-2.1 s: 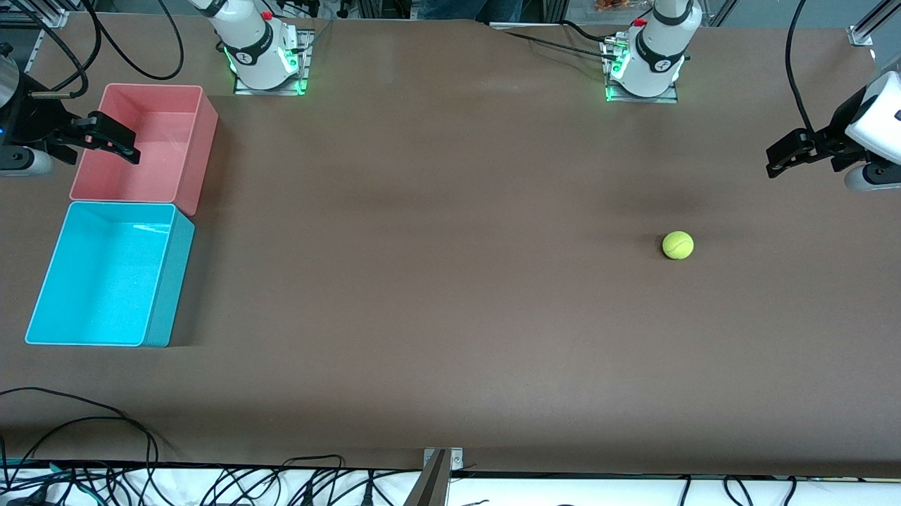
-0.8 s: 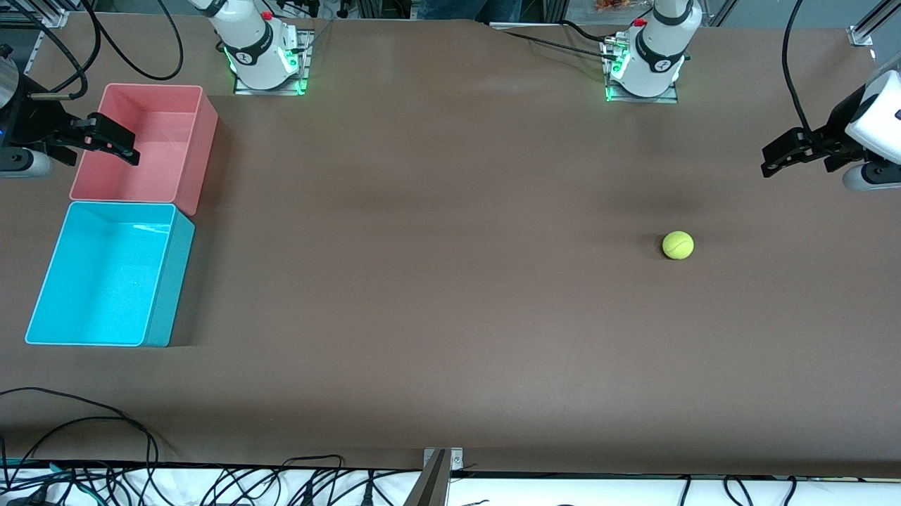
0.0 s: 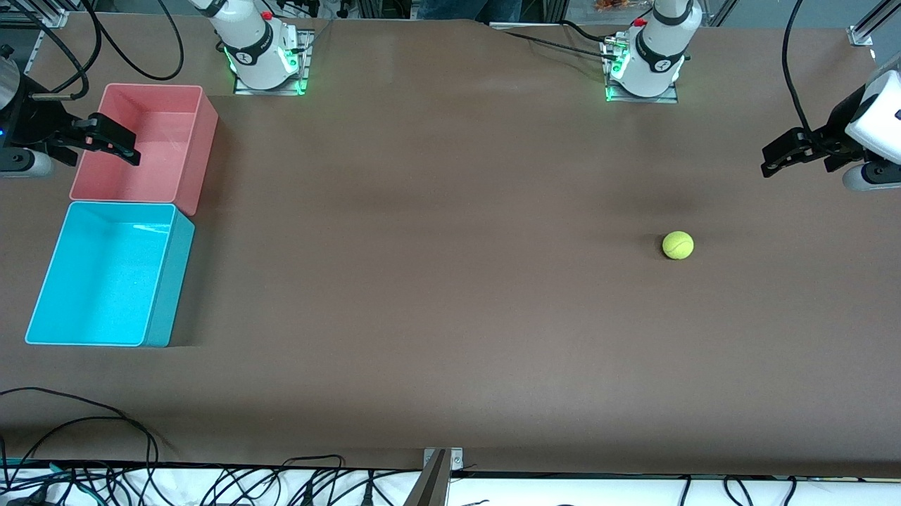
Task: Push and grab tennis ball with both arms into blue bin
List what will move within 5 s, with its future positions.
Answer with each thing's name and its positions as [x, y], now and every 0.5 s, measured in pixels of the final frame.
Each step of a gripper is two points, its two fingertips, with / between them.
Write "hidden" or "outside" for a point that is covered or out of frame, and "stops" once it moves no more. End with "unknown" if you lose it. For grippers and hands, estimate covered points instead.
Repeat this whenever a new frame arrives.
robot's left gripper: [767, 171]/[824, 166] [767, 171]/[824, 166] [767, 171]/[824, 166] [767, 171]/[824, 166] [767, 171]/[824, 166] [765, 173]/[822, 168] [759, 183]/[815, 178] [753, 194]/[808, 189] [767, 200]/[783, 198] [785, 200]/[785, 199] [768, 224]/[768, 224]

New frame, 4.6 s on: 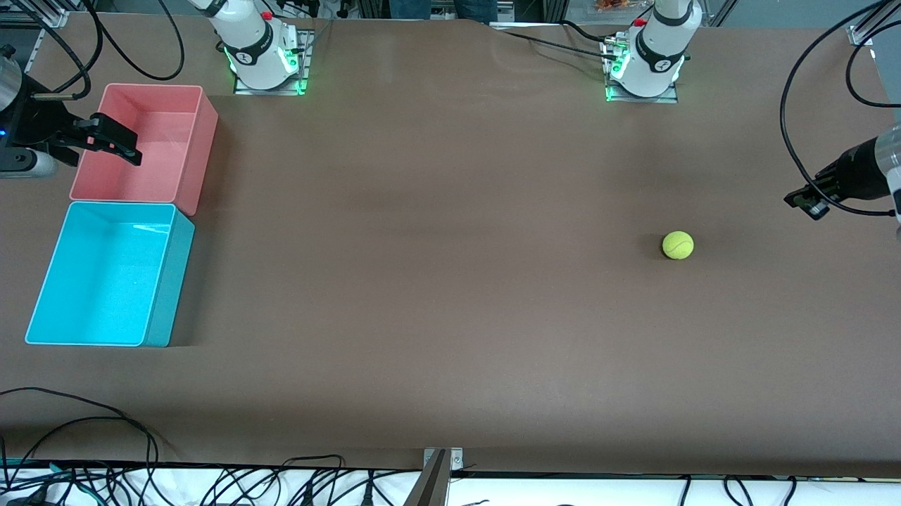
yellow tennis ball: [679, 245] [679, 245] [679, 245] [679, 245] [679, 245] [679, 245] [632, 248] [507, 256] [374, 261] [252, 264] [207, 266]
robot's left gripper: [788, 201]/[788, 200] [753, 230]/[753, 229] [721, 239]/[721, 238] [711, 241]/[711, 241] [709, 245]/[709, 244] [774, 234]/[774, 234] [670, 244]/[670, 244] [667, 246]/[667, 246] [719, 260]/[719, 259] [764, 262]/[764, 262] [797, 254]/[797, 254]

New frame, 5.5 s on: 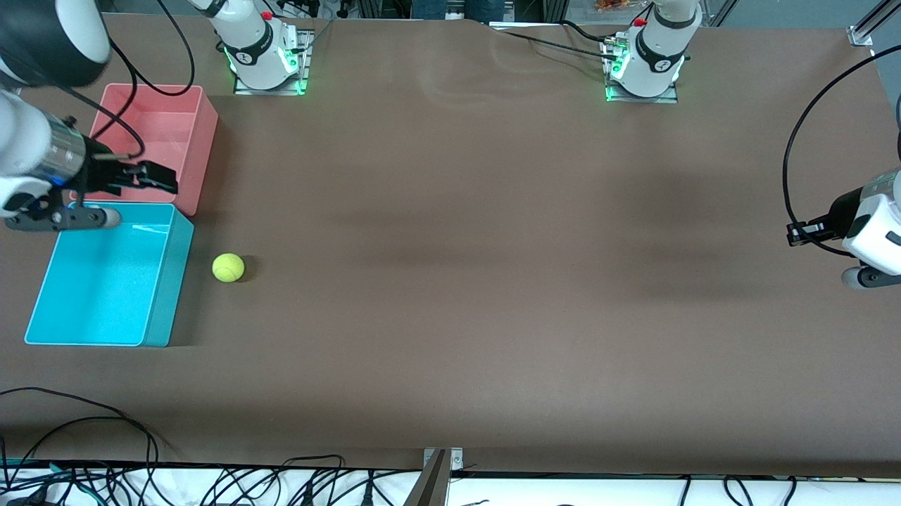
yellow tennis ball: [228, 267] [237, 272] [241, 274] [241, 274] [241, 274] [241, 274] [241, 274] [237, 274] [229, 275] [219, 275] [208, 275]
robot's left gripper: [792, 239]/[797, 238] [782, 240]/[826, 234] [781, 231]/[839, 225] [795, 228]/[854, 221] [814, 217]/[875, 207] [791, 187]/[848, 178] [774, 177]/[831, 169] [762, 177]/[819, 171] [766, 182]/[822, 176] [766, 185]/[822, 178] [775, 186]/[831, 178]
robot's right gripper: [121, 190]/[173, 188] [168, 231]/[214, 228] [199, 245]/[239, 242] [213, 261]/[251, 257] [219, 271]/[257, 267] [223, 275]/[260, 271] [231, 277]/[256, 274] [226, 276]/[252, 273] [217, 277]/[243, 274] [205, 277]/[233, 275] [199, 276]/[228, 274]

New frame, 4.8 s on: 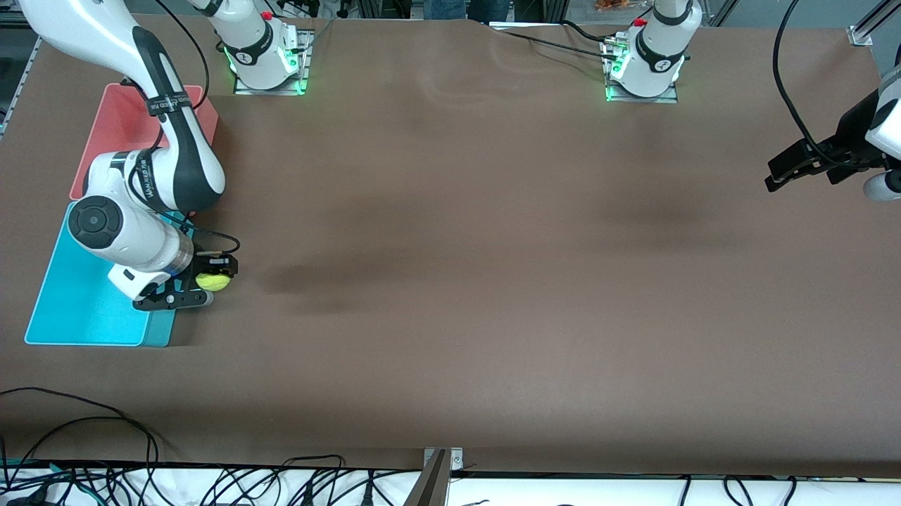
yellow tennis ball: [213, 275] [201, 274] [146, 262] [125, 249] [139, 238] stops
robot's left gripper: [771, 186]/[827, 178] [780, 186]/[836, 177] [790, 185]/[846, 176] [790, 185]/[846, 176] [790, 185]/[846, 176] [791, 185]/[847, 175] [792, 185]/[847, 175] [795, 185]/[850, 175] [803, 186]/[858, 175] stops
robot's right gripper: [200, 276]/[229, 273] [187, 274]/[217, 270] [126, 266]/[157, 260] [112, 246]/[140, 240] [129, 238]/[154, 232] [136, 240]/[161, 233] [122, 247]/[155, 238] [91, 251]/[128, 237] [82, 247]/[124, 232] [99, 232]/[151, 218] [101, 186]/[156, 181]

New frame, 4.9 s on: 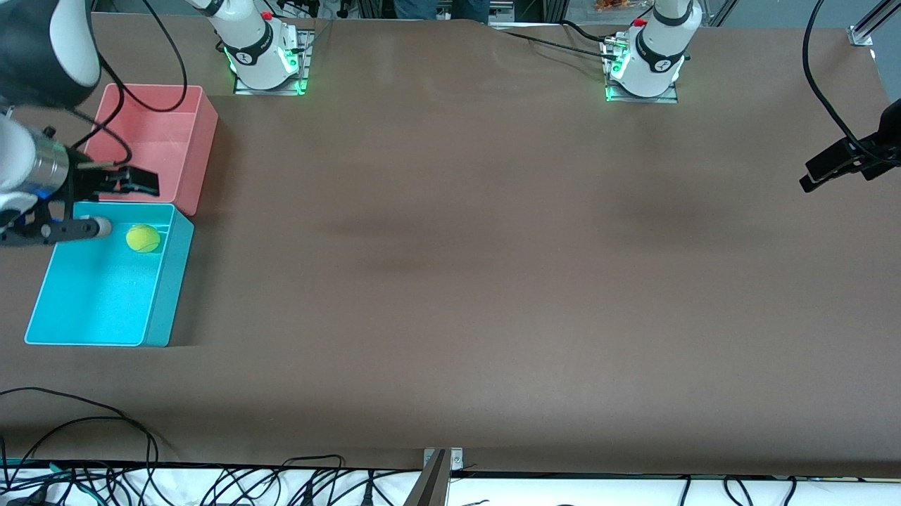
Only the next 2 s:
robot's right gripper: [99, 196]/[155, 190] [88, 161]/[142, 158] [71, 153]/[127, 150] [77, 163]/[133, 159] [64, 169]/[119, 167]

